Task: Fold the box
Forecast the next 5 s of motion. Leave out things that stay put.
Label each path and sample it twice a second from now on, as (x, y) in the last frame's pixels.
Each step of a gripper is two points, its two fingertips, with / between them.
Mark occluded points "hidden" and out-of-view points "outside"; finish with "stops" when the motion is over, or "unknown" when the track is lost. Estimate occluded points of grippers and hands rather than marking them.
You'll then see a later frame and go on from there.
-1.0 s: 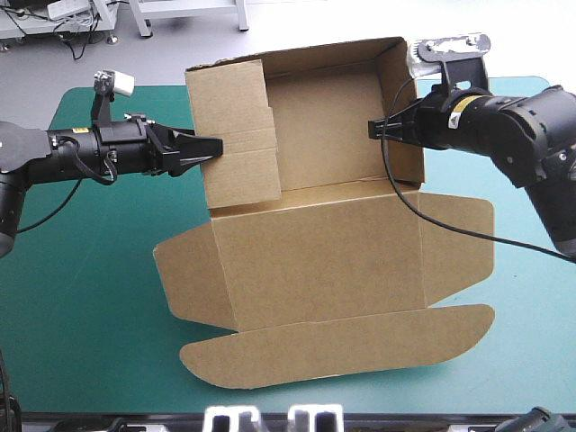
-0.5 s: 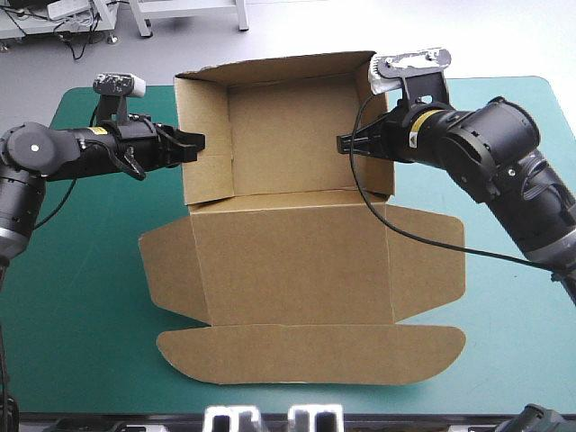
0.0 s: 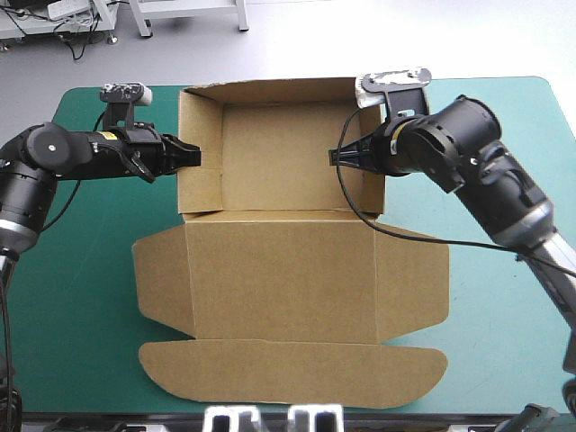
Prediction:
brown cardboard box: (288, 249) (296, 275) (296, 283) (298, 280) (296, 274) (295, 269) (294, 268) (314, 267) (382, 246) (450, 241) (469, 247)
left gripper: (201, 153)/(195, 160) (218, 178)/(211, 183) (227, 187)/(219, 191) (238, 191)/(216, 199) (238, 180)/(210, 191) (229, 163)/(199, 173) (187, 159)/(186, 182) (132, 240)/(140, 293) (103, 321)/(116, 380) (107, 349)/(126, 397) (111, 353)/(130, 401)
right gripper: (363, 151)/(371, 152) (358, 168)/(366, 169) (352, 177)/(360, 178) (343, 175)/(362, 175) (338, 166)/(368, 164) (334, 149)/(368, 145) (338, 153)/(367, 149) (355, 153)/(370, 151) (434, 142)/(442, 141) (521, 154)/(529, 155) (545, 158)/(563, 161)

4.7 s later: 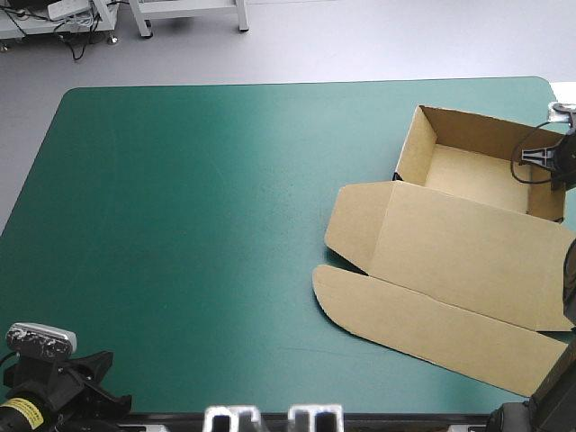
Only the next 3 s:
left gripper: (112, 354)/(131, 399) (110, 353)/(129, 403) (112, 357)/(133, 405) (114, 358)/(135, 407) (113, 354)/(131, 411) stops
right gripper: (546, 166)/(554, 168) (544, 152)/(569, 157) (521, 157)/(565, 160) (488, 230)/(540, 218) (468, 322)/(510, 292) (460, 375)/(497, 335) (466, 380)/(504, 340)

